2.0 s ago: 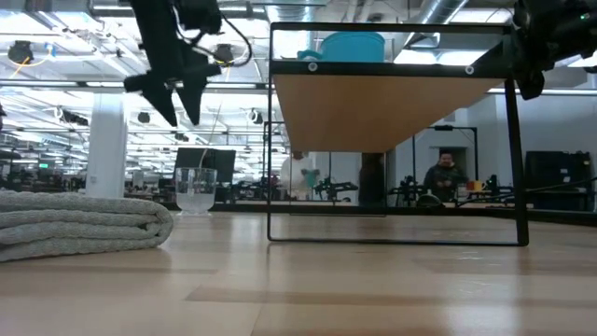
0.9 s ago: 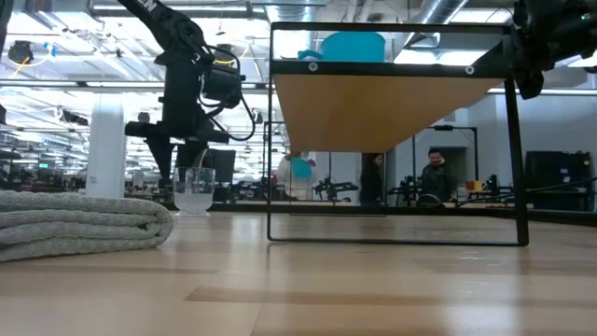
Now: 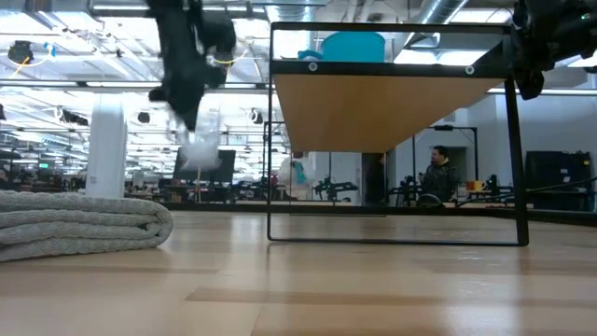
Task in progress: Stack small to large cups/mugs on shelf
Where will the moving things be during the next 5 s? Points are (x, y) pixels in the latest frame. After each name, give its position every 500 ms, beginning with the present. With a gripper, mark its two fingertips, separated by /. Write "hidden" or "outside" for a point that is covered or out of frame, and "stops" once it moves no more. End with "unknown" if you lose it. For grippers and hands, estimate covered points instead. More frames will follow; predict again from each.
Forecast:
clear plastic cup: (200, 142) (239, 11) hidden (349, 2) (358, 13) (362, 24) (363, 31) (365, 30) (369, 31) (359, 31) (340, 28)
robot's left gripper: (190, 133)/(190, 133) (225, 17)/(225, 17) outside outside (343, 15)/(344, 15) (344, 37)/(344, 37) (344, 40)/(344, 40) (349, 32)/(349, 29) (343, 32)/(343, 29) (337, 20)/(338, 17) (311, 28)/(311, 25)
robot's right gripper: (465, 73)/(465, 74) (465, 73)/(465, 74) (465, 73)/(465, 75) (467, 81)/(467, 82) stops

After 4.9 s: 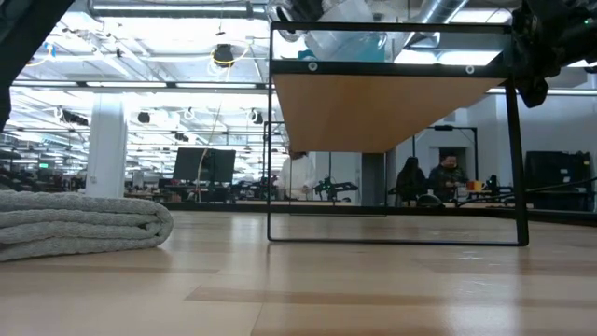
clear plastic cup: (340, 28) (341, 29) (347, 31) (347, 31) (327, 28) (329, 29) (326, 30) stops
robot's left gripper: (311, 27)/(311, 25) (321, 26)/(320, 24) (329, 15)/(329, 12) (333, 23)/(333, 23) (314, 23)/(314, 23) (319, 24)/(319, 22) (317, 38)/(317, 38) (316, 33)/(316, 30) (318, 35)/(317, 29) (333, 6)/outside outside

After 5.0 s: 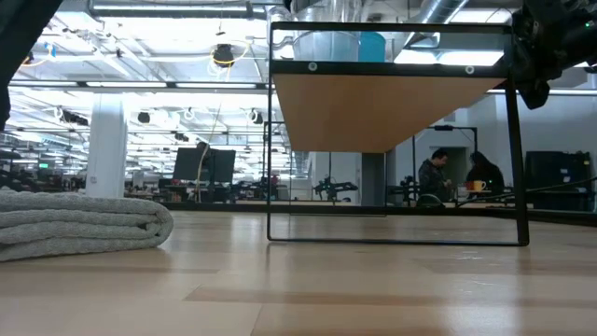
clear plastic cup: (326, 33) (326, 33) (326, 33) (326, 33) (326, 33) (339, 33) (353, 33) (367, 33) stops
robot's left gripper: outside outside outside outside (248, 5)/outside (262, 41)/(264, 34) (244, 56)/(246, 51) outside (197, 12)/(197, 7) (208, 54)/(208, 51) (190, 68)/(191, 64)
robot's right gripper: (470, 86)/(470, 87) (470, 87)/(470, 88) (470, 86)/(470, 88) (470, 86)/(470, 87) (470, 85)/(470, 86) (469, 80)/(469, 82) (469, 80)/(469, 81) (467, 69)/(467, 71) (464, 58)/(464, 59) (467, 67)/(468, 68) (460, 86)/(460, 87)

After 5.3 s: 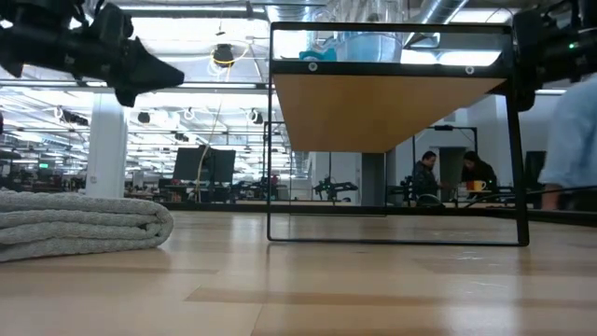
robot's left gripper: (183, 78)/(183, 74) (174, 87)/(174, 84) (165, 91)/(165, 89) (162, 104)/(163, 102) stops
robot's right gripper: (460, 85)/(460, 86) (460, 89)/(461, 90) (458, 105)/(458, 106) (455, 107)/(455, 108) stops

